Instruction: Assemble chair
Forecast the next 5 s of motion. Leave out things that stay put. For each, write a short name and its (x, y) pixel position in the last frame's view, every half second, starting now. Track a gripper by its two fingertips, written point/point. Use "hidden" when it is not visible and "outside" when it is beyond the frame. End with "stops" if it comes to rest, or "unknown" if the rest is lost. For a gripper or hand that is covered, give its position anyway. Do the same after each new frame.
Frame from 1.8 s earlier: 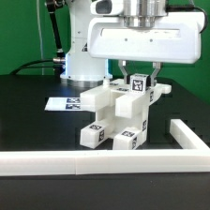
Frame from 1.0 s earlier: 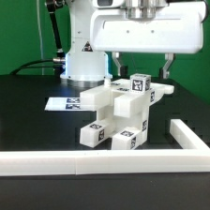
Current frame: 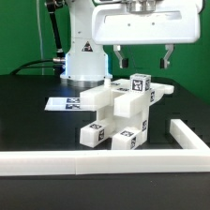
white chair assembly: (122, 110) (122, 110) (122, 110) (122, 110) (122, 110) (122, 110) (123, 109) (128, 106) (130, 105) (128, 107) (126, 112)
white tagged cube nut: (140, 84) (140, 84) (140, 84) (140, 84) (140, 84) (140, 84) (142, 83) (150, 81) (153, 80) (152, 81) (150, 83)
gripper: (128, 68)/(161, 68) (123, 66)/(155, 65) (123, 66)/(154, 65) (121, 68)/(150, 67) (116, 76)/(145, 75) (115, 81)/(143, 81) (114, 82)/(142, 82) (110, 84)/(138, 84) (107, 87)/(135, 88) (102, 91)/(130, 92) (90, 95)/(121, 96)

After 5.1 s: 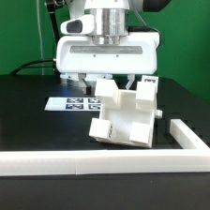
white chair assembly: (125, 113) (125, 113) (125, 113) (125, 113) (125, 113) (115, 115) (104, 116) (108, 116) (112, 116) (117, 116) (120, 116)
white tagged cube nut: (150, 84) (150, 84) (150, 84) (150, 84) (150, 84) (123, 85) (97, 86) (100, 86) (102, 86) (107, 85) (111, 84)
gripper: (91, 95)/(122, 95) (91, 91)/(122, 91) (91, 80)/(126, 79) (81, 80)/(117, 78) (78, 82)/(114, 81) (62, 89)/(99, 89) (56, 96)/(94, 96) (61, 92)/(99, 92) (85, 88)/(123, 88) (97, 90)/(135, 90) (106, 89)/(142, 90)

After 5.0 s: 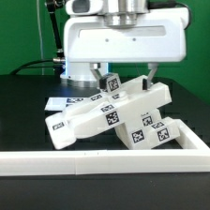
white chair assembly: (120, 116) (133, 114) (138, 113) stops
white tagged cube nut: (111, 84) (131, 82) (138, 82) stops
gripper: (106, 89)/(142, 90) (129, 93)/(165, 95) (135, 92)/(171, 92) (126, 75)/(161, 74) (126, 76)/(160, 74) (122, 76)/(155, 73) (120, 81)/(152, 79) (111, 91)/(142, 89) (109, 92)/(140, 90) (115, 93)/(146, 91) (114, 97)/(145, 96)

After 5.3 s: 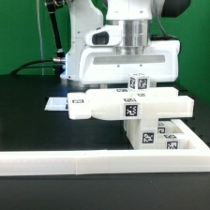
white tagged cube nut: (132, 124) (132, 124) (132, 124) (132, 124) (132, 124) (128, 124) (124, 123) hidden (126, 85) (123, 79) (120, 72)
gripper: (112, 104)/(143, 103) (109, 105)/(140, 104) (110, 114)/(140, 113) (110, 116)/(140, 116) (112, 118)/(140, 118) (119, 118)/(133, 118) (117, 118)/(130, 118) (116, 99)/(130, 98) (119, 81)/(133, 80) (113, 75)/(127, 74) (109, 67)/(124, 66)

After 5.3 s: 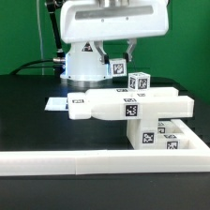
white tagged cube nut: (118, 68) (124, 66) (132, 71) (137, 77) (149, 78) (148, 81) (149, 84) (148, 87) stops
gripper: (109, 64)/(123, 62) (109, 61)/(125, 59) (123, 67)/(140, 66) (124, 71)/(140, 70) (137, 72)/(154, 71) (137, 77)/(153, 75) (138, 78)/(155, 77) (137, 82)/(154, 80) stops

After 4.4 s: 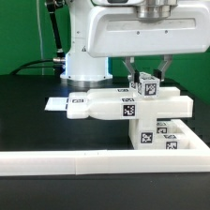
gripper: (138, 82)/(154, 81) (137, 82)/(154, 81) (137, 82)/(154, 81) (140, 81)/(157, 82) (148, 81)/(162, 84) (150, 81)/(161, 85) (142, 80)/(169, 87) (135, 82)/(173, 85) (132, 83)/(171, 84) (131, 84)/(168, 83) (141, 84)/(157, 83)

